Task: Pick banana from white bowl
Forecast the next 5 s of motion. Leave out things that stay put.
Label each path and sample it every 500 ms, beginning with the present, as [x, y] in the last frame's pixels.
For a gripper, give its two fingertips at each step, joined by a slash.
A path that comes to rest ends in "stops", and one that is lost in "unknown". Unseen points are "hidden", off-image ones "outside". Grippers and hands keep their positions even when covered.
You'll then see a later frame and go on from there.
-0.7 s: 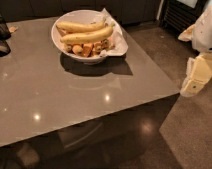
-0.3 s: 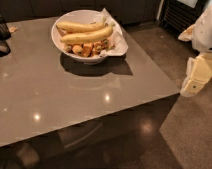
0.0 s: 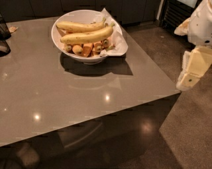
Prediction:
robot gripper: [182, 88]/[176, 32] [169, 71]/[162, 20] [164, 64]/[157, 14] [156, 54]/[150, 6] [148, 47]/[143, 2] [139, 43]/[134, 1] [129, 40]/[123, 3] [119, 38]/[112, 5] [110, 37]/[104, 10] [104, 36]/[98, 16] [100, 36]/[95, 23]

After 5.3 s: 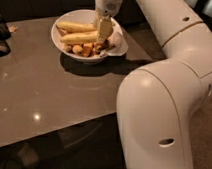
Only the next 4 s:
yellow banana: [88, 37] [88, 37] [90, 36] [92, 33] [94, 31] [93, 29] [91, 27] [88, 28] [82, 35]
robot gripper: [100, 41]/[95, 26] [99, 46]/[96, 31] [100, 46]/[98, 32] [102, 43]/[100, 30] [104, 41]/[102, 29] [104, 39]/[102, 27] [103, 37]/[101, 25] [101, 39]/[99, 26] [96, 49]/[94, 34]

